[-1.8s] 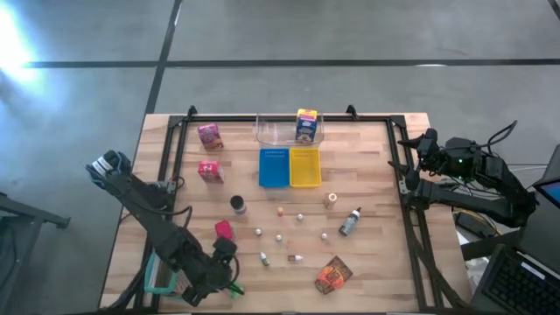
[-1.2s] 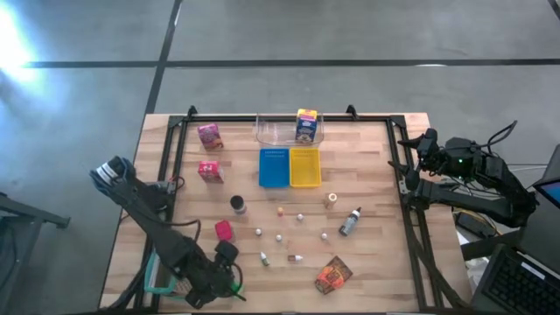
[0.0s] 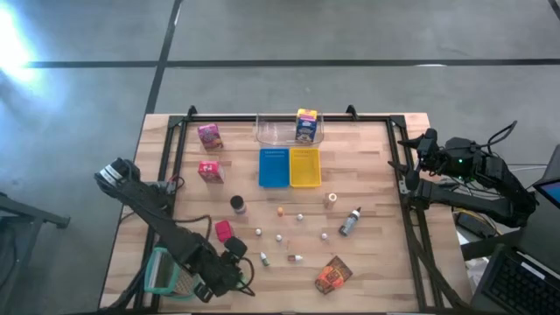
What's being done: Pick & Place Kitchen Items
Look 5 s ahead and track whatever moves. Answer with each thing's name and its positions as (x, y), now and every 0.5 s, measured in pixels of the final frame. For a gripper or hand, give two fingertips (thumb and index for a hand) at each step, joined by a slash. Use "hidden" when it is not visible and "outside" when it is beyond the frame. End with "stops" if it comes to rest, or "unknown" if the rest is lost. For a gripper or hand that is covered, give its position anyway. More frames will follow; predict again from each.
green carton: (238, 281) (253, 229) (271, 144) (279, 125) (285, 120) stops
human hand: outside outside outside (241, 305)/(246, 288) (246, 299)/(251, 282) (250, 292)/(257, 275) (248, 290)/(253, 272) outside outside outside outside
robot's left gripper: (237, 272)/(231, 281) (253, 213)/(249, 223) (265, 133)/(265, 143) (275, 113)/(275, 121) (281, 118)/(280, 125) (282, 117)/(282, 125) (282, 111)/(282, 124) (263, 96)/(264, 111) (227, 98)/(230, 115) (206, 121)/(211, 135) (197, 142)/(198, 157)

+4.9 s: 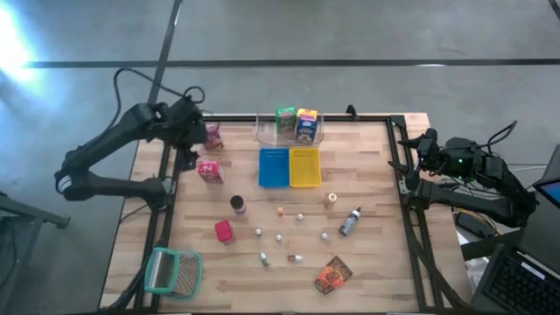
red-pink carton: (211, 172) (211, 172) (211, 172) (211, 172) (211, 172) (211, 172) (211, 172) (222, 159) (246, 138) (267, 129) (275, 130)
robot's left gripper: (198, 140)/(199, 155) (204, 150)/(204, 164) (208, 154)/(207, 168) (208, 155)/(207, 171) (213, 162)/(212, 178) (214, 162)/(213, 177) (213, 165)/(212, 174) (219, 157)/(219, 165) (245, 123)/(246, 133) (270, 119)/(270, 128) (280, 121)/(280, 129)

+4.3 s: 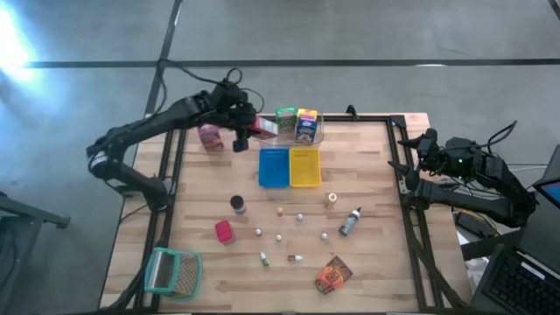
red-pink carton: (263, 129) (271, 130) (279, 131) (283, 131) stops
robot's left gripper: (260, 122)/(261, 131) (279, 119)/(280, 127) (280, 126)/(280, 134) (282, 129)/(282, 137) (282, 122)/(281, 136) (254, 99)/(258, 115) (212, 116)/(218, 132) (210, 136)/(214, 150) stops

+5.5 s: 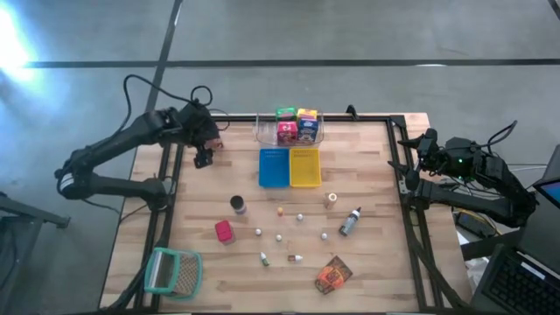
robot's left gripper: (210, 131)/(215, 148) (202, 123)/(207, 141) (201, 125)/(205, 143) (197, 124)/(201, 142) (200, 124)/(205, 141) (202, 120)/(208, 135) (200, 118)/(205, 133) (201, 121)/(206, 136) (201, 123)/(206, 138) (202, 124)/(206, 137) (203, 126)/(205, 133)

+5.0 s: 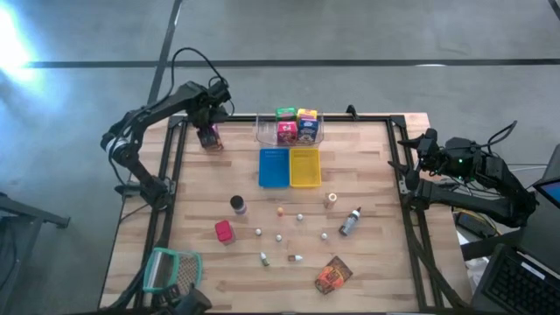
purple carton: (211, 137) (213, 121) (242, 105) (252, 114) (262, 123) (267, 127) (270, 132) stops
robot's left gripper: (203, 126)/(205, 133) (203, 111)/(206, 117) (227, 101)/(233, 104) (240, 110)/(247, 112) (247, 121)/(254, 121) (252, 125)/(259, 125) (253, 125)/(262, 126) (256, 121)/(267, 123) (252, 106)/(263, 113) (224, 114)/(236, 126) (221, 142)/(228, 156)

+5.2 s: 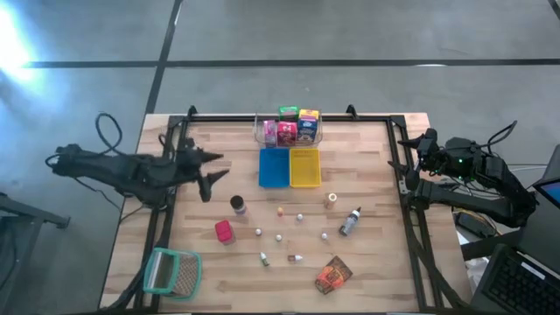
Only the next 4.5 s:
robot's left gripper: (225, 156)/(230, 170) (231, 174)/(233, 190) (219, 177)/(221, 192) (217, 183)/(218, 198) (222, 185)/(224, 205) (229, 189)/(231, 209) (234, 191)/(237, 211) (238, 191)/(242, 210) (239, 196)/(242, 209) (240, 196)/(242, 209)

